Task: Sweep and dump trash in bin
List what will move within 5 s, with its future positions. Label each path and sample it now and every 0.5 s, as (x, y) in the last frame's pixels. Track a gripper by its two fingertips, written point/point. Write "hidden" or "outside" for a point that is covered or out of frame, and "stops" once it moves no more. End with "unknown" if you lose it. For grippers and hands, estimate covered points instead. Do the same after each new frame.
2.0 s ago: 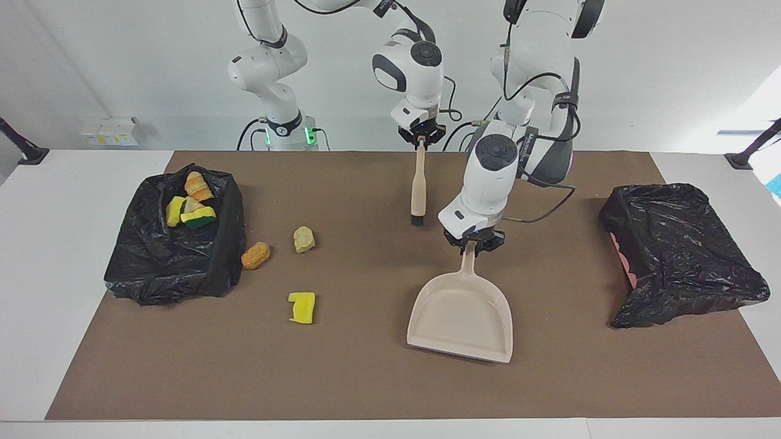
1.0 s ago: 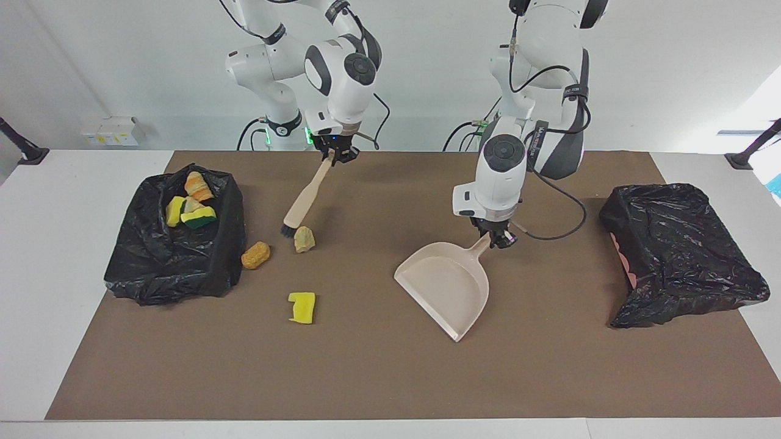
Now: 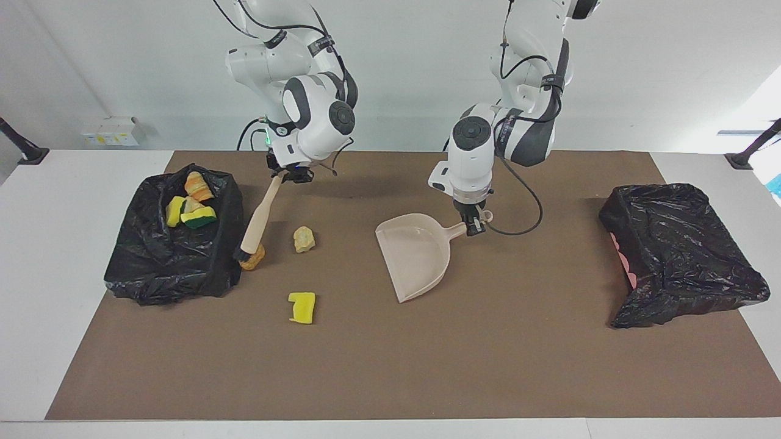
beige hand brush: (259, 220) (252, 223) (251, 228) (279, 229) (316, 226) (338, 230) (376, 219) (357, 226) (291, 246) (253, 263) (286, 275)
beige dustpan: (419, 254) (416, 251) (416, 251) (416, 251) (416, 251) (416, 251) (407, 245) stops
small toy croissant: (304, 239) (304, 239) (304, 239) (304, 239) (329, 239) (352, 244) (394, 238) stops
oval brown bread roll: (253, 256) (253, 256) (254, 256) (259, 262) (284, 274) (277, 285) (273, 284) (273, 284) (273, 284) (281, 285) (305, 287)
yellow and green sponge: (301, 307) (301, 307) (301, 307) (301, 307) (301, 307) (301, 307) (301, 307) (301, 307) (301, 307) (306, 310) (318, 317)
robot's right gripper: (274, 176)/(282, 180) (263, 177)/(271, 181) (259, 180)/(267, 183) (286, 184)/(295, 186) (319, 181)/(327, 182) (342, 185)/(351, 186) (372, 174)/(380, 174) (364, 173)/(373, 172) (293, 198)/(303, 199) (251, 212)/(261, 214) (269, 227)/(279, 226)

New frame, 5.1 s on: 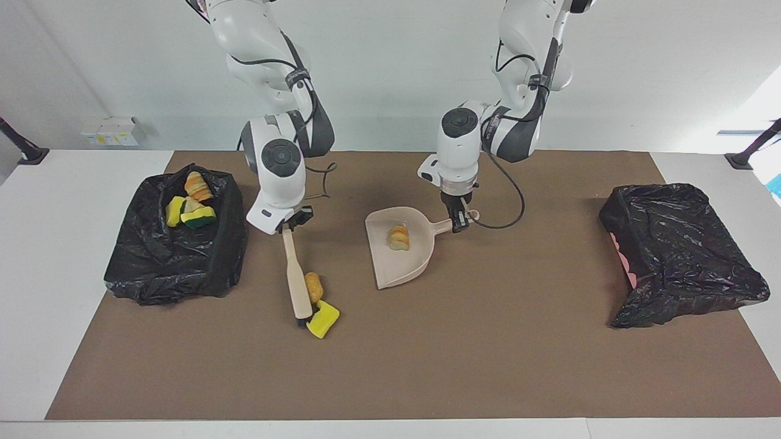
beige hand brush: (295, 278) (331, 256) (364, 234) (365, 220) (334, 256) (342, 271) (373, 257) (380, 233) (387, 206) (405, 177) (421, 164)
beige dustpan: (405, 245) (406, 246) (408, 246) (409, 247) (411, 254) (414, 256) (415, 254) (419, 252) (444, 255) (478, 259) (537, 254)
small toy croissant: (399, 237) (401, 237) (403, 238) (403, 239) (405, 245) (409, 248) (411, 244) (415, 240) (439, 242) (471, 245) (529, 238)
oval brown bread roll: (312, 288) (354, 270) (392, 254) (396, 256) (403, 264) (409, 267) (420, 260) (431, 255) (456, 260) (492, 265) (554, 261)
yellow and green sponge: (322, 320) (343, 302) (361, 287) (361, 287) (361, 287) (371, 283) (395, 266) (411, 257) (434, 263) (468, 268) (527, 262)
robot's left gripper: (453, 223)/(456, 232) (453, 223)/(457, 232) (456, 225)/(460, 233) (456, 225)/(460, 234) (457, 223)/(463, 231) (458, 221)/(465, 228) (459, 221)/(465, 228) (464, 223)/(469, 232) (485, 235)/(489, 244) (523, 239)/(528, 249) (597, 234)/(604, 244)
robot's right gripper: (282, 231)/(291, 229) (321, 220)/(329, 217) (338, 189)/(346, 185) (339, 176)/(348, 172) (310, 211)/(319, 209) (311, 231)/(320, 228) (352, 208)/(360, 205) (352, 191)/(361, 187) (367, 159)/(376, 157) (399, 131)/(408, 131) (415, 123)/(424, 123)

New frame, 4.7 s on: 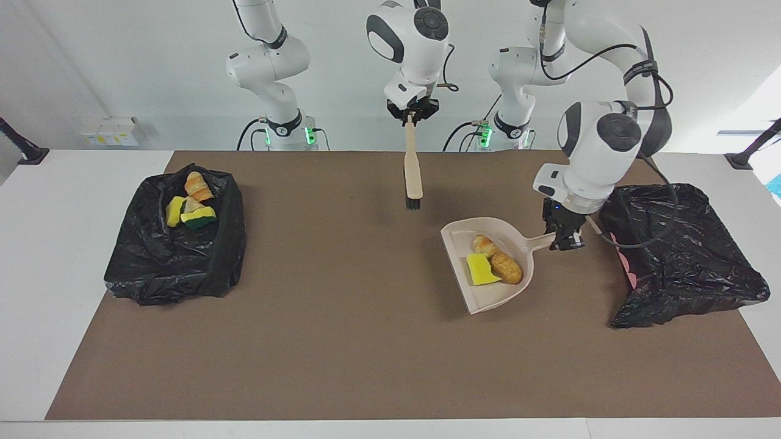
beige dustpan: (492, 261) (566, 246) (633, 221) (685, 208) (717, 208) (736, 212) (741, 206) (685, 210) (621, 232) (566, 245) (510, 242)
small toy croissant: (484, 246) (557, 231) (622, 208) (671, 196) (693, 199) (681, 221) (679, 217) hidden (682, 222) stops
oval brown bread roll: (506, 267) (583, 253) (651, 229) (701, 215) (720, 217) (704, 243) (690, 246) hidden (689, 246) stops
yellow and green sponge: (482, 270) (556, 253) (624, 229) (673, 218) (692, 223) (681, 244) (662, 239) (661, 239) hidden (661, 239) (661, 239)
robot's left gripper: (552, 238)/(558, 248) (631, 227)/(639, 238) (700, 205)/(707, 215) (769, 182)/(778, 192) outside outside outside (756, 154)/(767, 164) (660, 176)/(673, 183) (579, 184)/(593, 187) (500, 181)/(513, 182)
robot's right gripper: (406, 123)/(414, 124) (417, 127)/(425, 127) (414, 135)/(421, 135) (414, 139)/(421, 139) (411, 139)/(424, 139) (406, 143)/(432, 145) (386, 137)/(417, 141) (317, 134)/(355, 138) (266, 144)/(308, 150) (245, 152)/(288, 157) (218, 154)/(260, 160)

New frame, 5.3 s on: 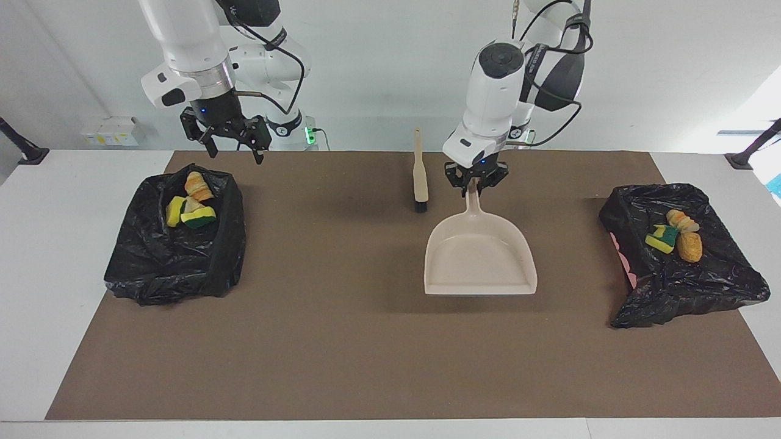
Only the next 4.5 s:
beige dustpan: (478, 250) (431, 283) stops
robot's left gripper: (464, 196)/(476, 196) (419, 231)/(431, 231) (416, 233)/(428, 233) (420, 230)/(453, 228) (469, 237)/(504, 232) (539, 228)/(577, 227) (583, 208)/(624, 209) (590, 180)/(632, 180) (589, 169)/(631, 171) (585, 166)/(627, 168)

